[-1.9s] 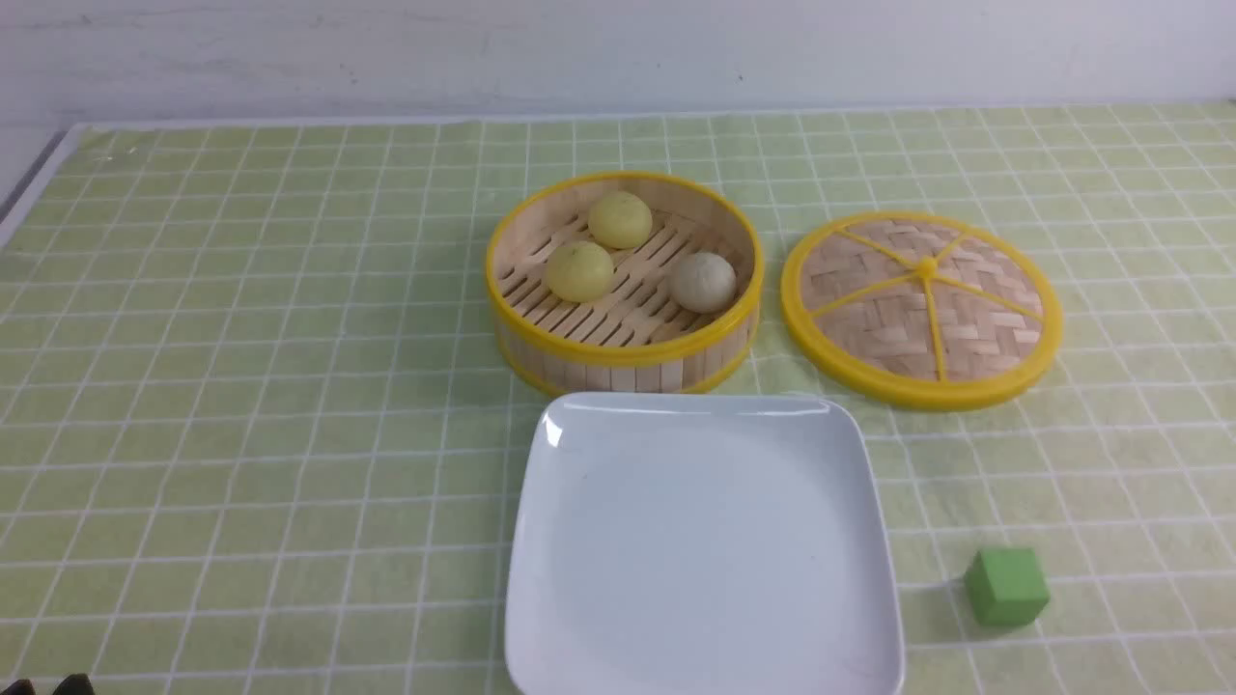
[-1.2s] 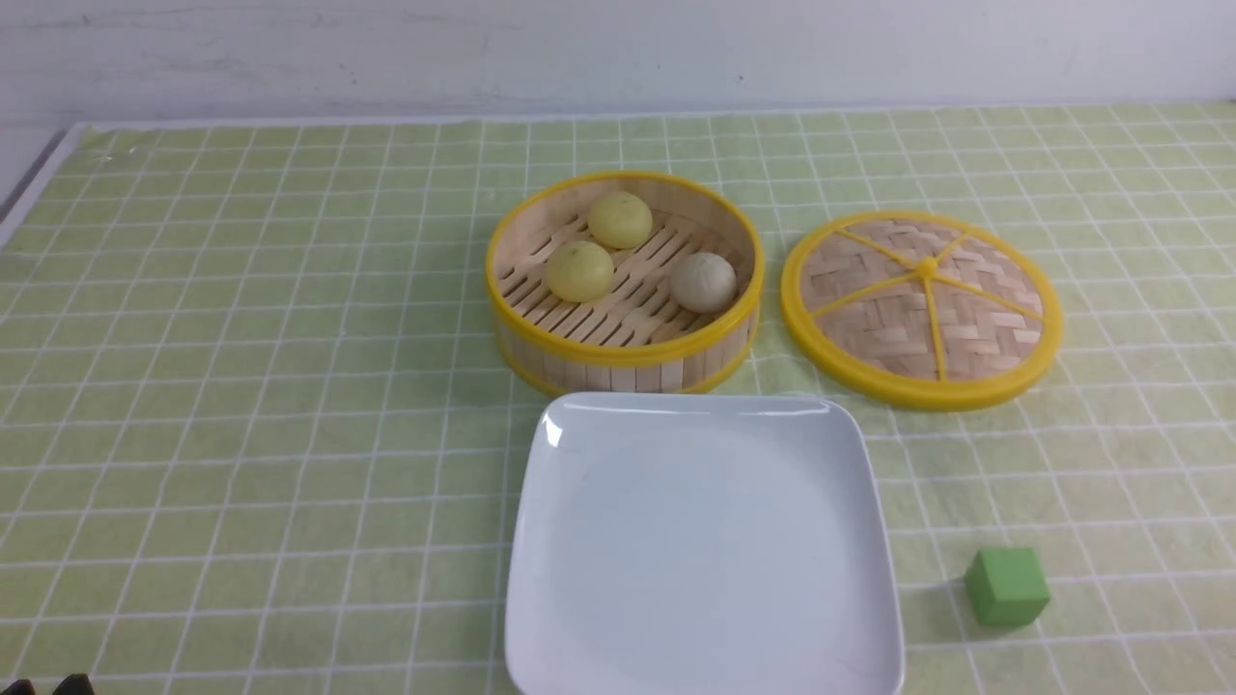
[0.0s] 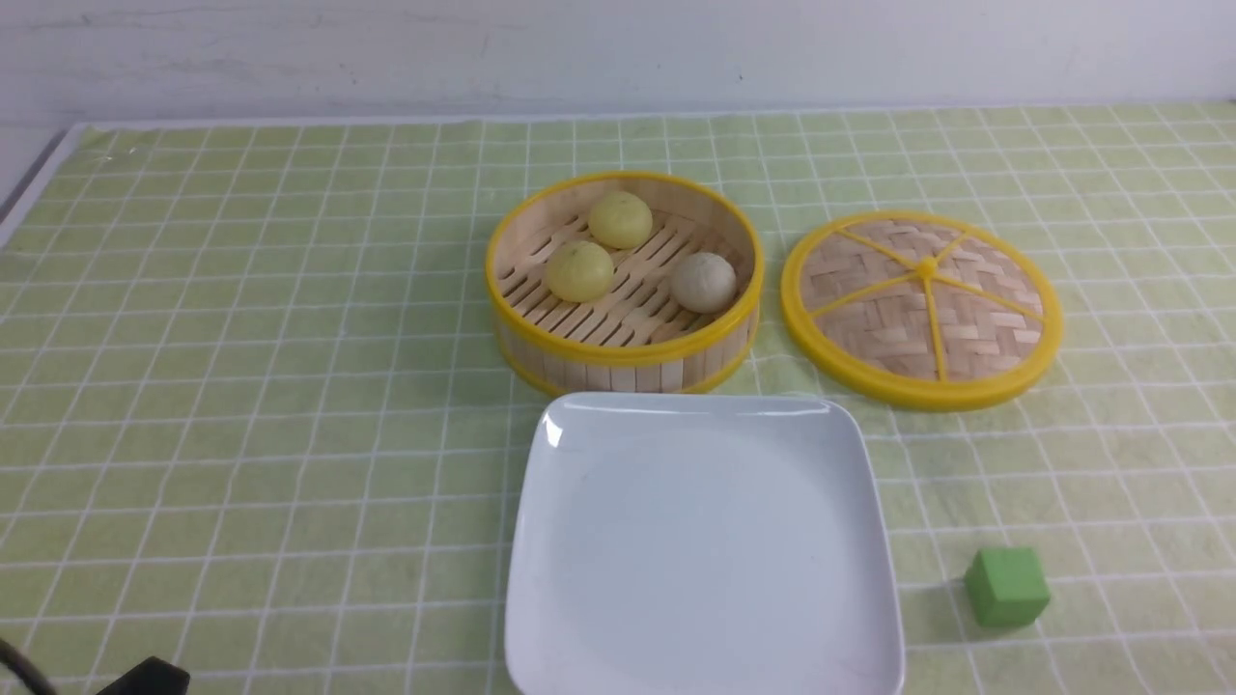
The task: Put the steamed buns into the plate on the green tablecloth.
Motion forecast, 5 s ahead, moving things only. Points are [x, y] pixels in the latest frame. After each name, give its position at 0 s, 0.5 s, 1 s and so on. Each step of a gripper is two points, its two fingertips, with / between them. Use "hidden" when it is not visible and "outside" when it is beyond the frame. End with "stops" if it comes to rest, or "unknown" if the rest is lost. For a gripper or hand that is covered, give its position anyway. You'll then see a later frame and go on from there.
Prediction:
white steamed bun: [703, 282] [703, 282] [704, 282] [706, 282] [717, 300] [749, 418] [763, 524] [755, 543] stops
yellow steamed bun: [579, 270] [579, 270] [579, 270] [579, 270] [579, 270] [579, 270] [579, 270] [579, 270] [579, 270] [579, 270] [583, 192]
robot's left gripper: outside/[155, 679] [12, 548]/[13, 536] outside outside outside outside outside [183, 657]/[202, 649] [472, 341]/[488, 338] [540, 220]/[603, 220] [601, 214]/[604, 214]
robot's right gripper: outside outside [995, 490]/[997, 490] [719, 291]/[755, 280] [689, 275]/[711, 265] [783, 181]/[788, 180] [722, 522]/[790, 488] [943, 371]/[943, 371] [1182, 668]/[1183, 668] [1136, 629]/[1137, 627] [1126, 623]/[1129, 620]

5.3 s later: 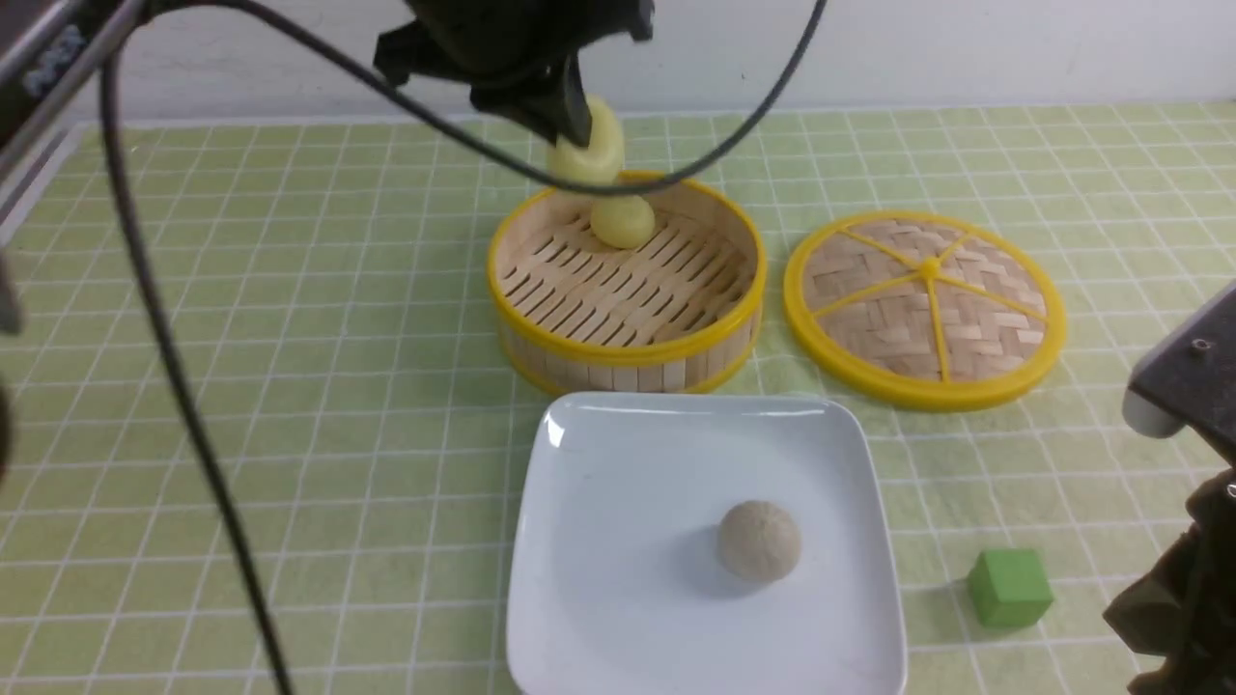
yellow steamed bun: [585, 145] [659, 463] [674, 528] [674, 528] [674, 529] stops
yellow steamed bun: [620, 220] [620, 220] [622, 220] [624, 220] [626, 220] [576, 184] [543, 194] [574, 390] [604, 586] [612, 618] [612, 614]
robot's left gripper: [576, 149]/[579, 148] [625, 467]/[676, 473] [601, 194]/[604, 193] [572, 233]/[628, 220] [588, 248]/[620, 252] [586, 251]/[587, 251] [496, 250]/[498, 251] [589, 586]/[592, 588] [575, 605]/[627, 620] [551, 567]/[612, 588] [579, 574]/[580, 575]
robot's right gripper: [1125, 624]/[1128, 621] [1116, 630]/[1121, 625] [1114, 631]/[1121, 623] [1104, 624]/[1114, 613] [1103, 624]/[1114, 613] [1104, 629]/[1118, 614] [1110, 638]/[1125, 620] [1109, 639]/[1127, 620] outside outside outside

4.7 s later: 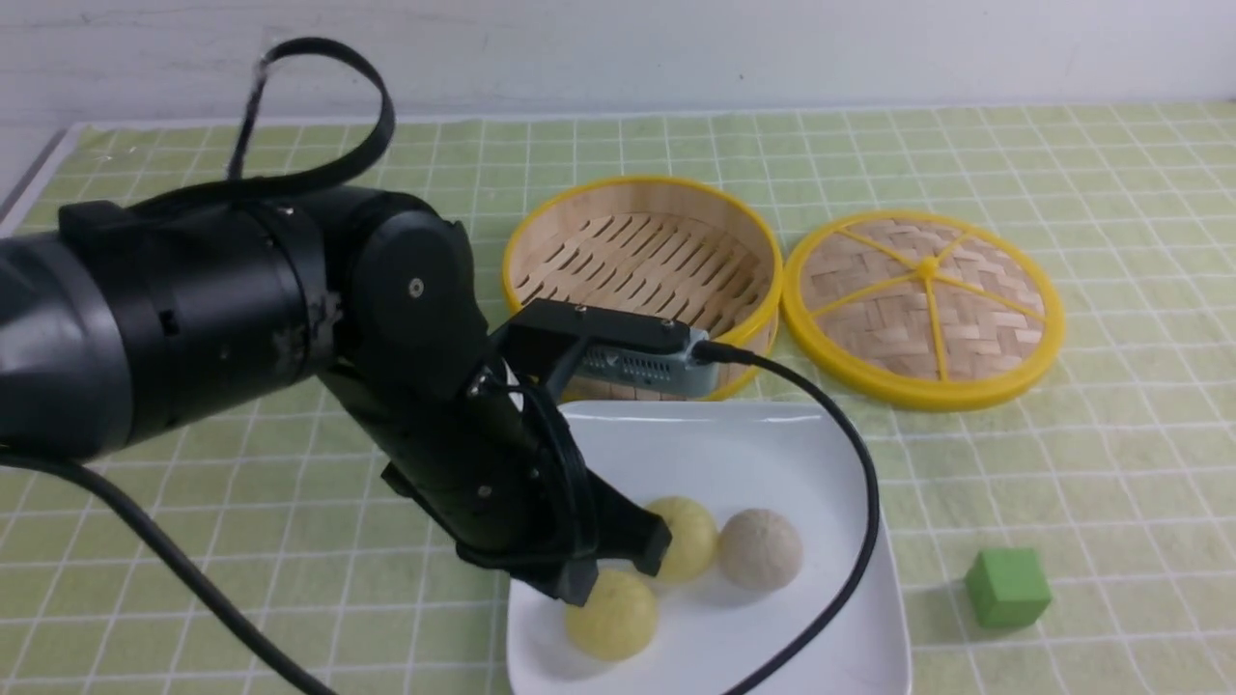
robot's left gripper: [568, 579]/[585, 585] [580, 573]/[580, 573] [584, 548]/[586, 549] [579, 545]/[582, 546] [537, 490]/[540, 491] [249, 568]/[253, 570] [335, 684]/[339, 686] [319, 684]/[325, 687] [118, 618]/[130, 620] outside outside

